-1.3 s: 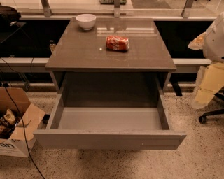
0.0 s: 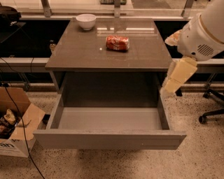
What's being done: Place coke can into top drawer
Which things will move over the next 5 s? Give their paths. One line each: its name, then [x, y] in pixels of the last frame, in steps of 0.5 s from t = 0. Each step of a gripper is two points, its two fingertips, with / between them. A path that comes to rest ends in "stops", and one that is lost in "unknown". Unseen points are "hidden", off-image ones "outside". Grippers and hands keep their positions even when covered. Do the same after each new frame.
robot gripper: [164, 94]/[166, 41] [155, 89]/[159, 41] [147, 88]/[154, 42] [130, 78]/[141, 36] [116, 65]/[129, 27] [112, 58]/[127, 25] [112, 56]/[127, 25] [107, 54]/[124, 26] [106, 52]/[123, 26] [108, 51]/[125, 27] [113, 50]/[129, 31]

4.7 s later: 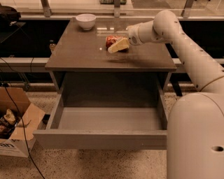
red coke can: [118, 43] [118, 43] [118, 43] [115, 44] [112, 48] [111, 67] [112, 88] [112, 93] [112, 98] [114, 105] [117, 108]
robot gripper: [110, 51]/[127, 28] [114, 49]/[128, 33] [118, 47]/[125, 37] [116, 47]/[123, 37] [114, 52]/[121, 40] [113, 71]/[120, 57] [114, 92]/[121, 78] [114, 97]/[121, 84] [114, 102]/[121, 90] [115, 109]/[123, 97] [117, 113]/[127, 100]

